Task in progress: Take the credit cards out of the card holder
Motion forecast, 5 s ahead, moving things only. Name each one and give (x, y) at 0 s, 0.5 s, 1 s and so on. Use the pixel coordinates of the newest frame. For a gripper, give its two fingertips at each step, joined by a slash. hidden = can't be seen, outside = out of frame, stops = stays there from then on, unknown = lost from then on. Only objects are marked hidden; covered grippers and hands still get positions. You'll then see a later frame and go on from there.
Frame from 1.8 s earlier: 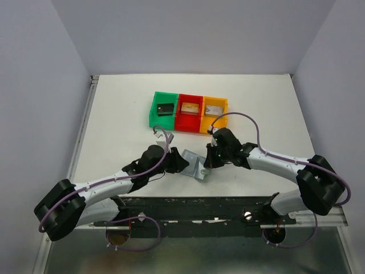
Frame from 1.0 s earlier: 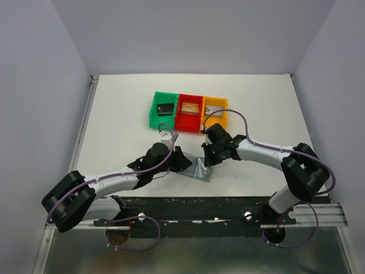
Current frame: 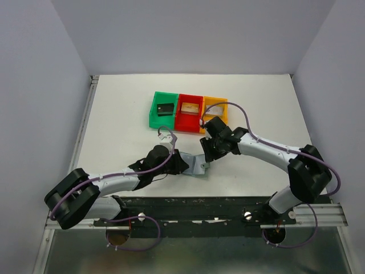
robot's left gripper: (187, 165)/(189, 165) (186, 163)/(187, 163) (185, 166)/(185, 166) (185, 166)/(185, 166) (184, 165)/(184, 165) (184, 165)/(184, 165) (183, 164)/(183, 164) (183, 165)/(183, 165) (180, 167)/(180, 167) (178, 166)/(178, 166) (177, 164)/(177, 164)
robot's right gripper: (206, 160)/(212, 157) (198, 151)/(198, 151) (197, 168)/(197, 168) (205, 160)/(205, 160) (214, 166)/(214, 166) (217, 160)/(217, 160) (188, 153)/(188, 153) (190, 162)/(190, 162) (197, 165)/(197, 165) (195, 165)/(200, 163) (192, 164)/(199, 163)

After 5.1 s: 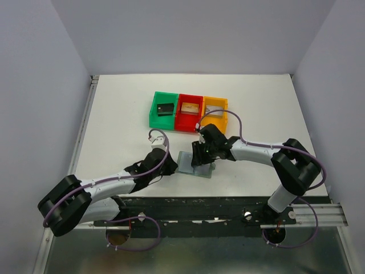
robot's left gripper: (177, 165)/(177, 165) (177, 166)/(177, 166) (179, 164)/(179, 164) (184, 158)/(184, 158) (188, 161)/(188, 161) (191, 161)/(191, 161) (194, 161)/(194, 161) (201, 163)/(201, 163) (211, 159)/(212, 159) (203, 151)/(204, 152) (181, 159)/(181, 159)
robot's right gripper: (192, 164)/(198, 163) (196, 163)/(196, 163) (198, 163)/(198, 163) (198, 163)/(198, 163) (198, 163)/(198, 163) (200, 163)/(201, 163) (201, 163)/(202, 163) (205, 161)/(211, 159) (211, 157)/(217, 155) (211, 158)/(216, 157) (194, 160)/(197, 160)

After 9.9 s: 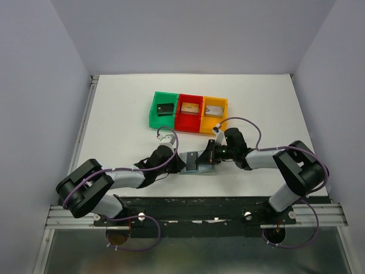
black credit card: (192, 161) (193, 161) (194, 160) (195, 160) (195, 160) (196, 160) (197, 160) (198, 160) (201, 160) (204, 159) (209, 159)
robot's right gripper: (196, 162)/(196, 162) (197, 161)/(197, 161) (198, 161)/(198, 161) (196, 161)/(197, 162) (195, 161)/(197, 162) (194, 162)/(195, 162) (196, 163)/(197, 163) (198, 162)/(198, 162) (200, 162)/(201, 162) (203, 161)/(203, 161) (211, 162)/(211, 162)

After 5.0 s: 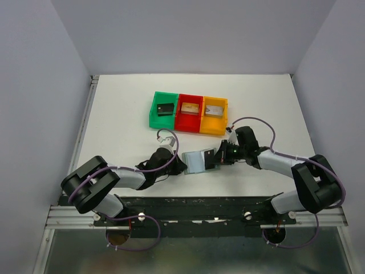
black credit card: (209, 159) (214, 156) (206, 158) (200, 175) (199, 178) (198, 179) (191, 169) (168, 146) (147, 132) (145, 134) (142, 136)
robot's left gripper: (186, 165)/(186, 165) (180, 162)/(187, 162) (178, 147)/(189, 153) (185, 155)/(187, 166) (189, 165)/(189, 172) (192, 172)/(192, 174) (192, 174)/(192, 174) (158, 138)/(158, 138) (144, 124)/(144, 124) (142, 133)/(142, 133) (140, 131)/(140, 131)
robot's right gripper: (210, 162)/(210, 162) (217, 156)/(217, 156) (208, 160)/(208, 160) (202, 179)/(202, 179) (201, 180)/(201, 180) (200, 180)/(200, 180) (200, 181)/(201, 176) (216, 155)/(223, 149) (214, 165)/(220, 160) (212, 167)/(218, 162) (210, 168)/(216, 163)

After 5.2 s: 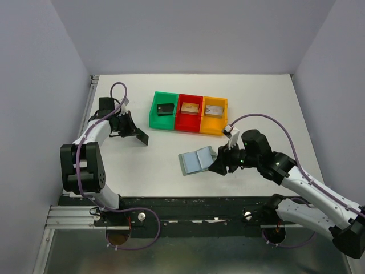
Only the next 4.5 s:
robot's left gripper: (140, 132)/(140, 132) (141, 134)/(141, 134) (138, 134)/(139, 133) (130, 130)/(133, 129) (140, 138)/(156, 136) (152, 144)/(166, 139) (160, 153)/(171, 149) (163, 159)/(173, 155) (168, 165)/(179, 163) (178, 163)/(188, 163)
robot's right gripper: (209, 168)/(215, 164) (208, 168)/(214, 164) (208, 169)/(214, 164) (208, 169)/(214, 164) (209, 164)/(216, 161) (210, 157)/(219, 155) (210, 156)/(219, 154) (213, 154)/(217, 153) (217, 159)/(217, 159) (216, 161)/(216, 161)

